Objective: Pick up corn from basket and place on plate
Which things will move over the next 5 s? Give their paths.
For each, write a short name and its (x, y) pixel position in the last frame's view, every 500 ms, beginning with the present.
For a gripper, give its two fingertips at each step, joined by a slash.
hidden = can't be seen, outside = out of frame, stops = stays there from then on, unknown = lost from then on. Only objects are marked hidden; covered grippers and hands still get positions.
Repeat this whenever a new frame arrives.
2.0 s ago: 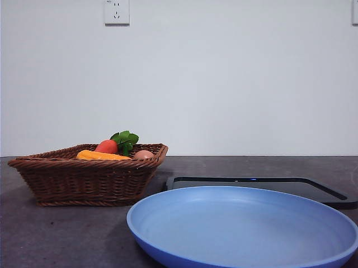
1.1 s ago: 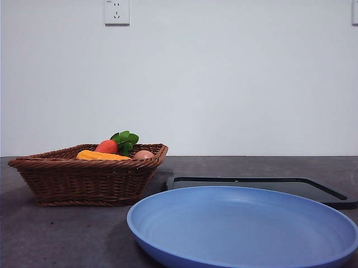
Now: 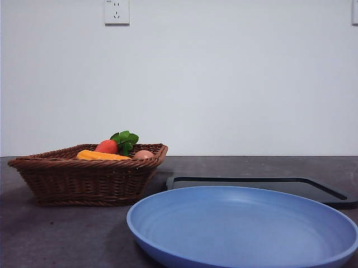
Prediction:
blue plate: (243, 229) (243, 229) (243, 229) (247, 229) (262, 176) (276, 91) (275, 78) (270, 78) (243, 99) (207, 119) (205, 117)
orange-yellow corn cob: (103, 159) (103, 159) (103, 159) (103, 159) (103, 159) (103, 159) (103, 159) (100, 143) (121, 79) (169, 56) (200, 100)
left gripper: outside outside outside outside (7, 66)/(21, 47) (48, 123)/(85, 104) (79, 159)/(118, 147) (79, 147)/(119, 143) (105, 78)/(143, 78) (156, 57)/(197, 56) (188, 103)/(228, 99)
right gripper: outside (309, 113)/(338, 135) (295, 187)/(325, 197) (300, 209)/(315, 214) (319, 148)/(326, 151) (340, 72)/(346, 77) (341, 61)/(348, 66) (336, 62)/(342, 66) (305, 88)/(312, 92) (267, 118)/(273, 121) (267, 118)/(272, 121)

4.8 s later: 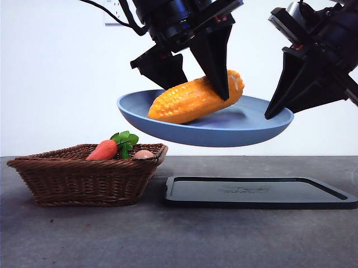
blue plate: (205, 118) (205, 117) (210, 118) (228, 149) (243, 173) (244, 178) stops
orange-yellow corn cob: (196, 98) (207, 104) (241, 112) (252, 144) (260, 169) (260, 174) stops
left gripper: (187, 100)/(226, 100) (189, 104)/(233, 95) (187, 28)/(225, 1) outside outside outside outside outside outside outside outside
right gripper: (267, 118)/(272, 121) (267, 118)/(273, 121) (273, 120)/(278, 122) (284, 148)/(289, 150) (291, 169)/(298, 175) (295, 152)/(311, 167) (308, 104)/(331, 116) outside outside outside outside

